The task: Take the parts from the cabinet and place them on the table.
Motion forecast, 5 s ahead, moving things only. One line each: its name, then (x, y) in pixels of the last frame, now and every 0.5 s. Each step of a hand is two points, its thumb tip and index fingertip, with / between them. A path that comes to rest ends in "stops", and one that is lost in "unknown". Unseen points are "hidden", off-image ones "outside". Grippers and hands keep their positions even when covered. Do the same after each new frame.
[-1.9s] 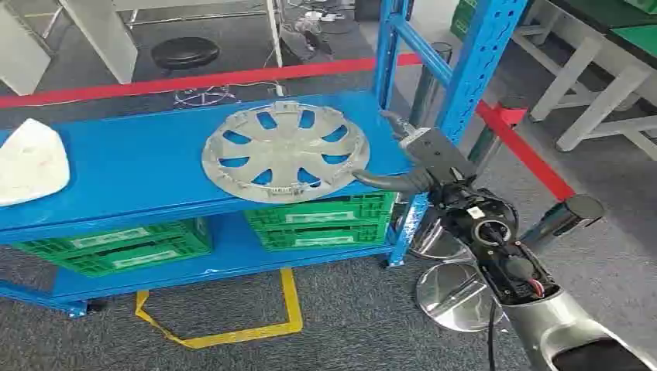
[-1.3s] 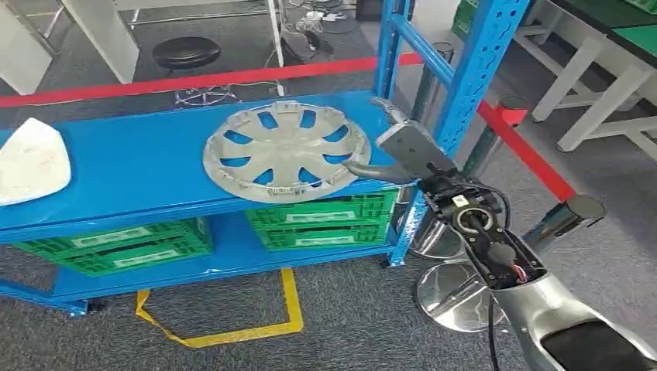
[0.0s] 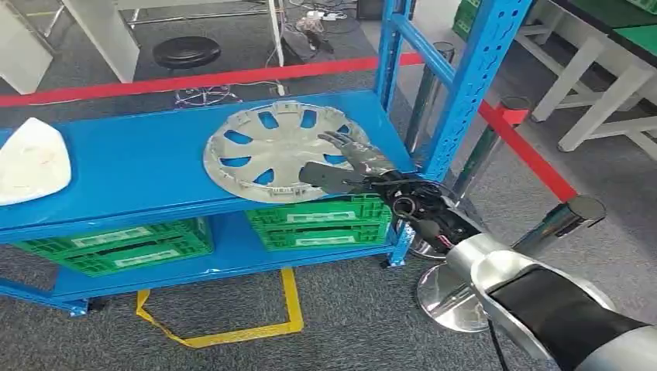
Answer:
right robot hand: (310, 182)/(317, 135) (297, 197)/(293, 147) (286, 207)/(278, 157) (294, 218)/(285, 169) (304, 219)/(285, 173) (310, 203)/(300, 163) (313, 200)/(310, 159) (312, 204)/(311, 162) (308, 204)/(304, 160) stops

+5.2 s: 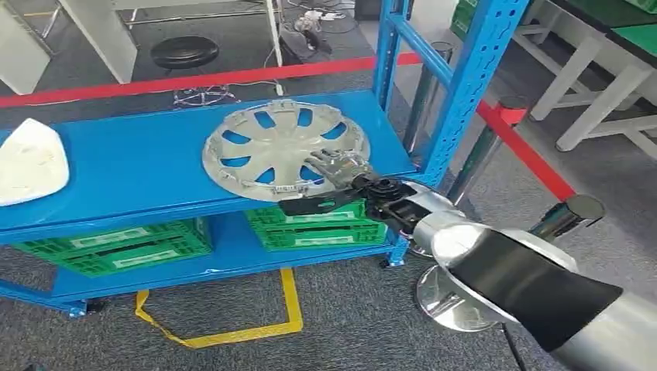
silver plastic hubcap: (285, 150) (286, 150) (286, 150) (286, 150) (286, 150) (287, 150) (290, 152) (291, 151) (289, 141) (285, 124) (282, 116)
right robot hand: (305, 203)/(304, 161) (275, 208)/(267, 165) (273, 209)/(266, 167) (282, 212)/(274, 170) (294, 214)/(287, 173) (303, 213)/(299, 175) (305, 211)/(304, 177) (304, 205)/(299, 179) (297, 187)/(289, 162) (286, 154)/(274, 130) (281, 135)/(266, 110)

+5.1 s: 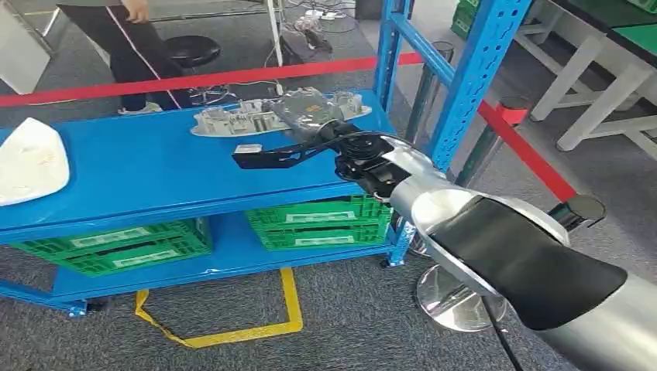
silver plastic hubcap: (281, 115) (276, 109) (269, 102) (237, 105) (170, 106) (114, 116) (97, 135) (85, 147) (79, 149) (80, 153) (80, 165)
right robot hand: (280, 131)/(265, 106) (270, 113)/(259, 83) (257, 90)/(251, 55) (244, 70)/(248, 28) (212, 58)/(204, 20) (174, 66)/(157, 30) (153, 91)/(135, 55) (131, 110)/(112, 74) (130, 118)/(112, 81) (138, 121)/(119, 86) (142, 129)/(124, 95)

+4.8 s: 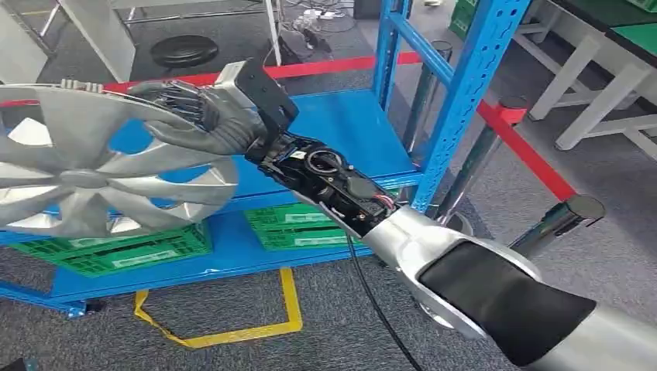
silver plastic hubcap: (81, 161) (78, 171) (75, 181) (72, 192) (80, 190) (74, 181) (82, 176) (90, 176) (97, 176) stops
right robot hand: (144, 125)/(126, 91) (140, 134)/(120, 100) (136, 143)/(115, 109) (132, 153)/(109, 118) (142, 151)/(120, 115) (129, 152)/(106, 117) (140, 147)/(118, 112) (143, 148)/(123, 113) stops

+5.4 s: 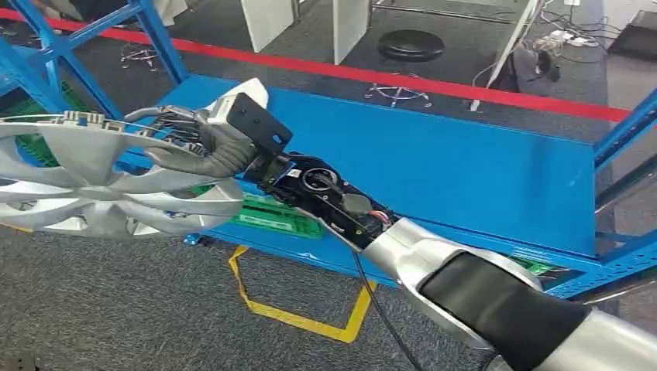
silver plastic hubcap: (97, 178) (107, 177) (104, 175) (129, 179) (127, 175) (122, 172) (115, 170) (122, 171) (125, 171) stops
right robot hand: (145, 152)/(124, 118) (155, 154)/(137, 120) (150, 152)/(131, 116) (177, 158)/(160, 124) (178, 154)/(162, 119) (177, 152)/(161, 115) (171, 151)/(152, 114) (178, 151)/(158, 114) stops

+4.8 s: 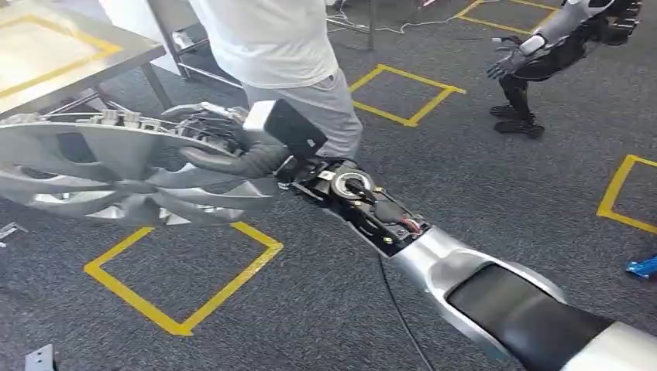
silver plastic hubcap: (130, 171) (125, 173) (119, 174) (113, 175) (117, 175) (120, 175) (124, 174) (126, 173) (122, 172) (119, 172) (117, 171)
right robot hand: (180, 151)/(161, 114) (174, 151)/(156, 114) (169, 151)/(151, 115) (164, 151)/(146, 116) (167, 151)/(149, 116) (170, 151)/(152, 117) (173, 151)/(155, 117) (174, 151)/(157, 117) (172, 152)/(155, 118) stops

